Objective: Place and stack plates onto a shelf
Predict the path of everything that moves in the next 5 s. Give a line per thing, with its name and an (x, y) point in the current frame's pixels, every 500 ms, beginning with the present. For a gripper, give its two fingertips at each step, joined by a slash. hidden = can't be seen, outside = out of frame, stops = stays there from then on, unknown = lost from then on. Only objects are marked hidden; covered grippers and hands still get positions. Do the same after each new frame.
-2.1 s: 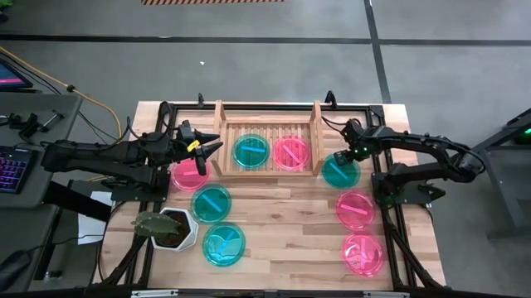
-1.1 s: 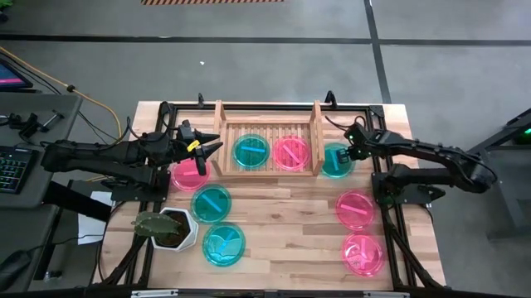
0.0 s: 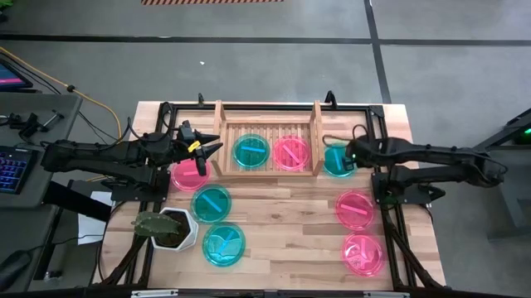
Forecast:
robot's right gripper: (359, 159)/(359, 159) (357, 162)/(360, 162) (353, 157)/(362, 156) (353, 156)/(361, 155) (350, 159)/(357, 158) (353, 154)/(353, 154) (356, 146)/(356, 146) (360, 137)/(360, 137) (359, 157)/(360, 157) (347, 156)/(356, 157) (351, 154)/(354, 155)

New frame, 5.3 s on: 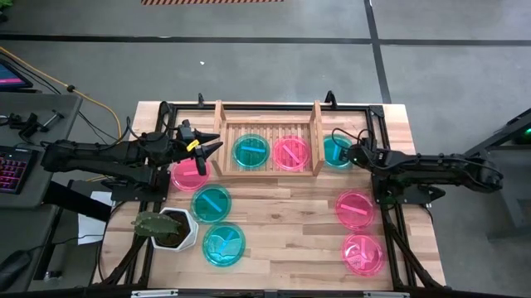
teal plastic plate: (337, 151) (335, 143) (344, 130) (321, 117) (285, 116) (263, 133) (255, 142) (251, 146) (251, 150) stops
robot's right gripper: (353, 152)/(354, 152) (351, 139)/(351, 139) (364, 124)/(364, 124) (365, 97)/(365, 97) (304, 108)/(304, 108) (276, 123)/(276, 123) (263, 131)/(263, 131) (265, 132)/(265, 132) (260, 137)/(265, 135) (265, 137)/(271, 130) (279, 170)/(280, 166)

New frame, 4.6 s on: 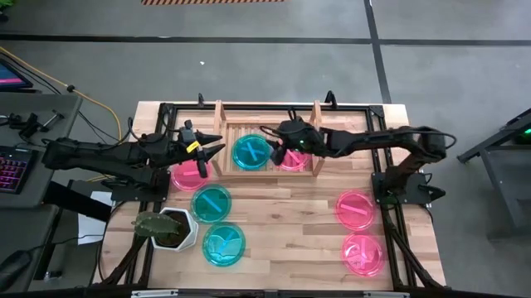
robot's left gripper: (223, 137)/(225, 144) (232, 140)/(234, 147) (232, 140)/(235, 146) (232, 141)/(235, 148) (232, 141)/(235, 148) (232, 142)/(235, 148) (233, 143)/(235, 150) (235, 145)/(237, 152) (209, 125)/(214, 129) (186, 149)/(191, 152) (190, 157)/(195, 159)
robot's right gripper: (267, 140)/(272, 132) (281, 174)/(281, 172) (269, 174)/(269, 174) (275, 159)/(275, 159) (271, 153)/(271, 153) (270, 155)/(270, 155) (286, 168)/(286, 168) (296, 163)/(296, 163) (311, 155)/(311, 155) stops

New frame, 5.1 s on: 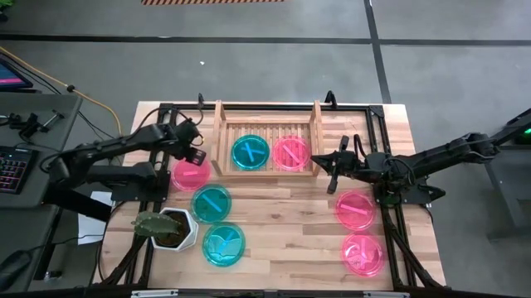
pink plastic plate: (190, 173) (190, 173) (190, 173) (190, 173) (190, 173) (190, 173) (190, 173) (190, 173) (190, 173) (191, 165) (193, 156)
robot's left gripper: (188, 155)/(194, 157) (198, 153)/(203, 155) (207, 154)/(212, 156) (197, 146)/(202, 148) (190, 152)/(194, 155) (193, 151)/(196, 155) (194, 150)/(195, 155) (193, 153)/(192, 158) (194, 156)/(194, 161) (193, 157)/(192, 160) (193, 147)/(193, 147)

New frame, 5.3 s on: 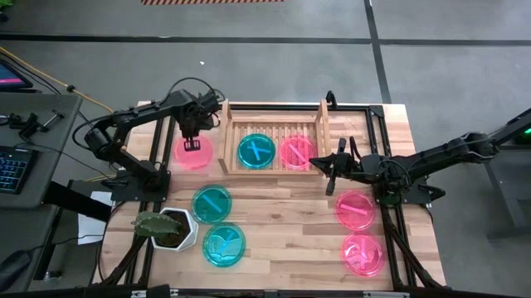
pink plastic plate: (193, 151) (189, 122) (213, 84) (277, 111) (297, 144) (297, 147) (298, 149) stops
robot's left gripper: (189, 134)/(189, 134) (182, 108)/(182, 108) (200, 75)/(200, 75) (259, 101)/(259, 101) (281, 132)/(281, 132) (285, 136)/(285, 136) (285, 138)/(286, 139) (284, 135)/(287, 140) (282, 139)/(285, 145) (259, 144)/(260, 151) (244, 149)/(244, 157)

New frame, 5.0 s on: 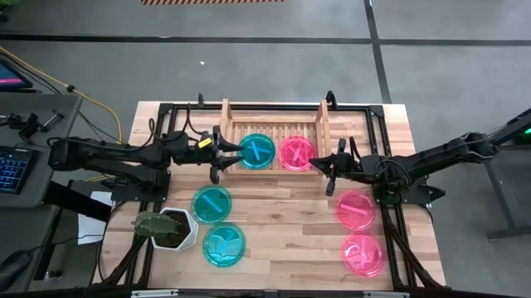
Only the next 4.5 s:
pink plastic plate: (355, 209) (355, 209) (355, 209) (355, 209) (355, 209) (355, 209) (356, 208) (341, 204) (316, 198) (293, 186)
robot's right gripper: (309, 161)/(309, 161) (309, 160)/(309, 160) (309, 161)/(309, 161) (302, 185)/(303, 183) (328, 219)/(334, 213) (336, 221)/(341, 215) (338, 219)/(342, 214) (345, 212)/(345, 212) (322, 217)/(322, 217) (297, 200)/(297, 200)

